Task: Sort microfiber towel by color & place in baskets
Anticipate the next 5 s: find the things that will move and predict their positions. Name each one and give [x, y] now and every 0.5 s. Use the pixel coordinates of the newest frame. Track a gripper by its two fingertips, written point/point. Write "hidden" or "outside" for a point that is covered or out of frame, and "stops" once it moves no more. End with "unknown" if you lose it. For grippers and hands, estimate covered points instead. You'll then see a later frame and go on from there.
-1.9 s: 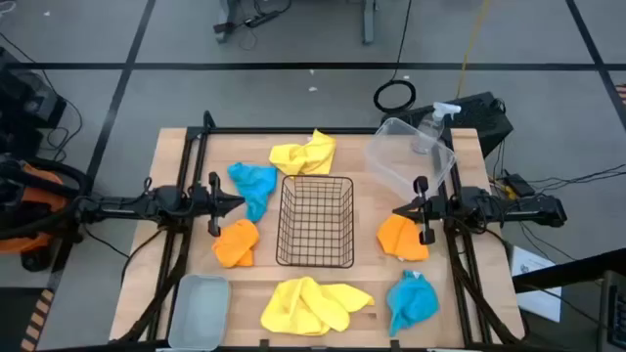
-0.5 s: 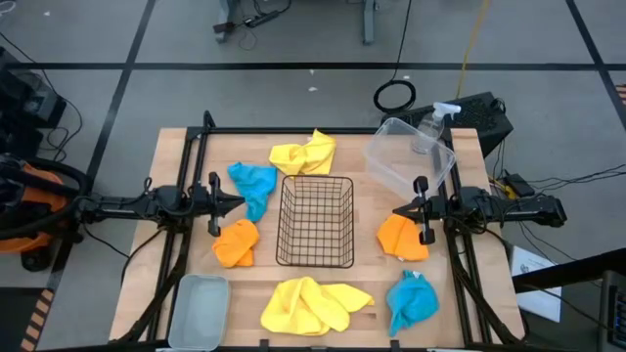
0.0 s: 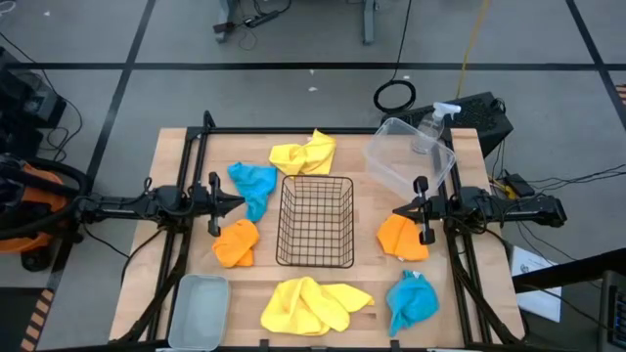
robot's left gripper: [245, 200]/[245, 202] [245, 200]/[245, 202] [245, 200]/[245, 202] [245, 200]/[245, 202] [245, 200]/[245, 202] [245, 200]/[245, 202] [245, 200]/[245, 202] [245, 200]/[245, 202] [245, 200]/[245, 202] [243, 197]/[243, 199] [232, 190]/[231, 192]
robot's right gripper: [393, 211]/[393, 211] [393, 211]/[393, 211] [393, 211]/[393, 211] [393, 211]/[393, 211] [393, 211]/[393, 211] [398, 199]/[398, 199] [406, 177]/[406, 177] [389, 164]/[389, 164] [369, 198]/[369, 198] [365, 224]/[365, 224] [370, 240]/[370, 240]

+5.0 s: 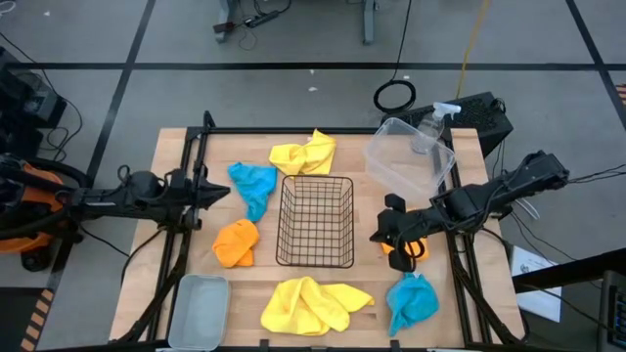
orange microfiber towel: [403, 236] [403, 236] [403, 236] [403, 236] [402, 236] [399, 237] [395, 240] [390, 242] [369, 245] [339, 236] [310, 228]
robot's left gripper: [232, 190]/[231, 192] [256, 220]/[255, 222] [265, 225]/[265, 227] [268, 223]/[268, 225] [269, 222]/[269, 224] [270, 221]/[269, 223] [270, 221]/[269, 223] [271, 220]/[271, 222] [278, 218]/[278, 220] [290, 221]/[290, 223] [291, 213]/[288, 228]
robot's right gripper: [370, 240]/[370, 240] [375, 242]/[375, 241] [377, 243]/[379, 237] [395, 249]/[404, 237] [394, 244]/[408, 231] [387, 254]/[399, 240] [387, 251]/[389, 249] [386, 251]/[386, 251] [371, 253]/[371, 252] [348, 233]/[349, 233] [311, 239]/[312, 237]

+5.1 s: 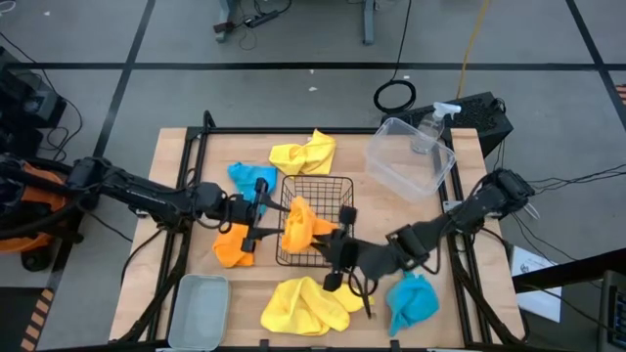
orange microfiber towel: [304, 226] [291, 218] [291, 216] [291, 219] [271, 230] [251, 237] [251, 233] [274, 220] [292, 216] [302, 225] [313, 235]
robot's left gripper: [291, 214]/[287, 233] [296, 210]/[295, 235] [297, 219]/[297, 225] [293, 222]/[293, 224] [271, 233]/[270, 235] [252, 238]/[252, 240] [254, 233]/[254, 235] [272, 212]/[273, 215] [298, 215]/[298, 218] [314, 232]/[313, 235] [318, 238]/[317, 241]
robot's right gripper: [305, 237]/[305, 235] [284, 216]/[285, 214] [286, 224]/[290, 204] [311, 233]/[316, 208] [333, 240]/[341, 218] [338, 245]/[347, 222] [332, 248]/[341, 225] [332, 251]/[341, 228] [333, 252]/[341, 229] [336, 252]/[344, 229] [339, 257]/[347, 234]

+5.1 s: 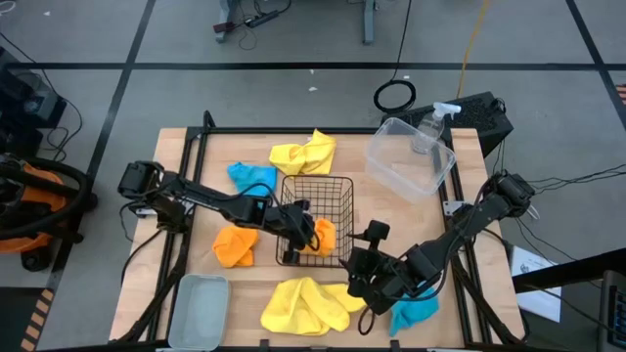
orange microfiber towel: [236, 243] [236, 243] [236, 243] [236, 243] [236, 243] [236, 243] [238, 244] [242, 244] [247, 240] [251, 235] [265, 237]
robot's left gripper: [318, 237]/[317, 242] [319, 231]/[317, 244] [311, 234]/[308, 247] [282, 232]/[280, 246] [244, 216]/[247, 228] [238, 228]/[242, 250] [238, 237]/[240, 251] [242, 246]/[242, 247] [252, 238]/[252, 240] [254, 232]/[254, 234] [268, 235]/[268, 238]
robot's right gripper: [340, 258]/[347, 235] [339, 258]/[347, 235] [339, 261]/[348, 238] [340, 267]/[348, 244] [339, 267]/[348, 245] [338, 265]/[347, 242] [337, 265]/[345, 243] [332, 265]/[341, 243] [326, 269]/[334, 246] [319, 269]/[327, 246] [293, 269]/[300, 244]

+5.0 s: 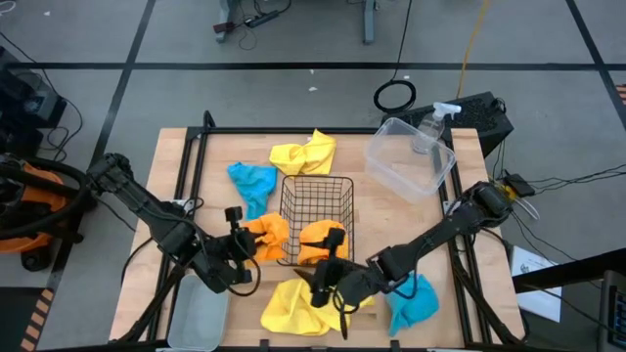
orange microfiber towel: [265, 237] [282, 236] [291, 245] [301, 242] [300, 248] [296, 251] [306, 243] [312, 228] [312, 220] stops
robot's left gripper: [268, 235]/[268, 238] [284, 234]/[284, 237] [295, 252]/[295, 255] [293, 244]/[293, 247] [293, 258]/[292, 260] [294, 249]/[292, 268] [283, 234]/[284, 259] [272, 219]/[277, 242] [274, 210]/[280, 233] stops
robot's right gripper: [293, 269]/[300, 244] [281, 250]/[292, 230] [280, 250]/[290, 232] [298, 266]/[310, 248] [287, 265]/[298, 245] [293, 251]/[295, 247] [306, 240]/[307, 240] [317, 221]/[317, 220] [316, 210]/[316, 209] [315, 206]/[316, 204] [315, 212]/[318, 202]

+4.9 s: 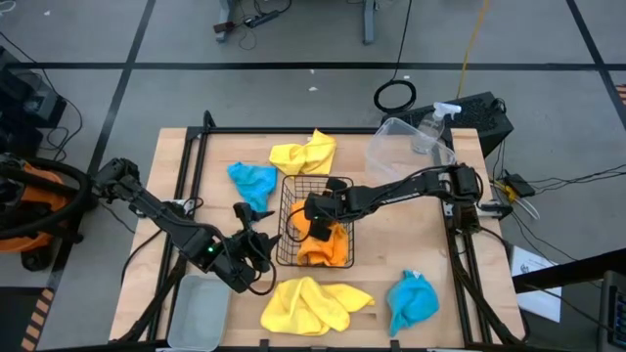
large yellow microfiber towel: [312, 306] [312, 306] [312, 306] [312, 306] [313, 307] [314, 308] [315, 310] [310, 310] [304, 308] [301, 300] [299, 292]
robot's left gripper: [275, 211]/[281, 234] [275, 212]/[281, 234] [283, 251]/[280, 276] [283, 301]/[273, 326] [296, 296]/[288, 319] [294, 303]/[292, 308] [292, 310]/[292, 311] [294, 306]/[293, 306] [304, 304]/[303, 305] [305, 305]/[305, 306] [304, 303]/[298, 317]
robot's right gripper: [315, 212]/[318, 203] [321, 215]/[326, 199] [329, 256]/[331, 237] [340, 301]/[340, 279] [338, 308]/[338, 288] [337, 309]/[337, 288] [336, 310]/[336, 289] [334, 312]/[334, 291] [316, 306]/[317, 286] [309, 290]/[310, 281] [308, 276]/[308, 275]

